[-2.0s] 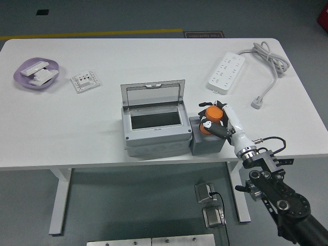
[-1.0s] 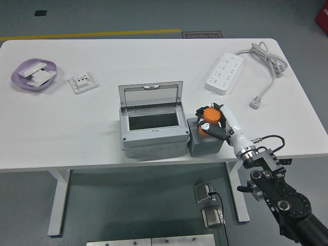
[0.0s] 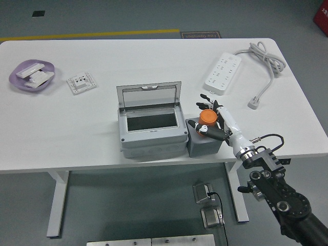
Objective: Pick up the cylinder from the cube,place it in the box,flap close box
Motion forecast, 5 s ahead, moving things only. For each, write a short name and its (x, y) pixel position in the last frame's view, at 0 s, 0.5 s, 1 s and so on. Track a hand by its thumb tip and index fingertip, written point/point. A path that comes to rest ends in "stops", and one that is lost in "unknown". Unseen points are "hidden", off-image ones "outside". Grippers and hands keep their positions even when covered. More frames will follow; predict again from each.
orange cylinder: (207, 122) (207, 122) (207, 121) (208, 121) (210, 121) (212, 116) (205, 105) (173, 99) (155, 106) (153, 111) (154, 115)
grey cube with round socket: (203, 137) (203, 137) (203, 137) (205, 136) (207, 135) (210, 134) stops
white and black robot hand: (189, 121)/(200, 95) (189, 121)/(200, 95) (192, 118)/(199, 97) (198, 120)/(198, 99) (202, 120)/(198, 101) (202, 117)/(198, 100) (194, 110)/(187, 92) (162, 108)/(151, 92) (145, 116)/(134, 103) (142, 121)/(130, 109) (140, 125)/(125, 104)

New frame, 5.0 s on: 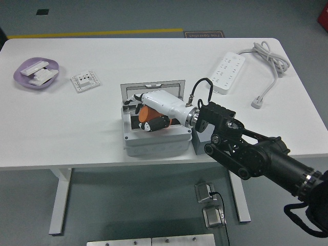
orange cylinder: (154, 115) (151, 122) (151, 124) (149, 125) (152, 124) stops
transparent hinged box lid: (153, 94) (153, 94) (153, 94) (153, 94) (154, 100) (154, 106) (155, 114) (156, 117) stops
white and black robot hand: (140, 125)/(125, 104) (140, 124)/(127, 90) (140, 98)/(136, 59) (165, 89)/(172, 54) (151, 110)/(148, 75) (146, 125)/(141, 89) (145, 134)/(140, 99) (153, 126)/(150, 92) (178, 111)/(181, 80) (199, 111)/(206, 86) (210, 117)/(218, 90)
human hand: outside outside (124, 36)/(133, 44) (148, 91)/(153, 99) (147, 86)/(153, 96) (146, 86)/(152, 97) (142, 84)/(151, 97) outside outside outside outside

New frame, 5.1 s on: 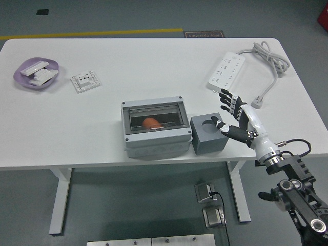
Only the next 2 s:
white and black robot hand: (212, 117)/(221, 90) (214, 118)/(228, 87) (218, 113)/(232, 86) (220, 111)/(234, 84) (222, 109)/(235, 82)

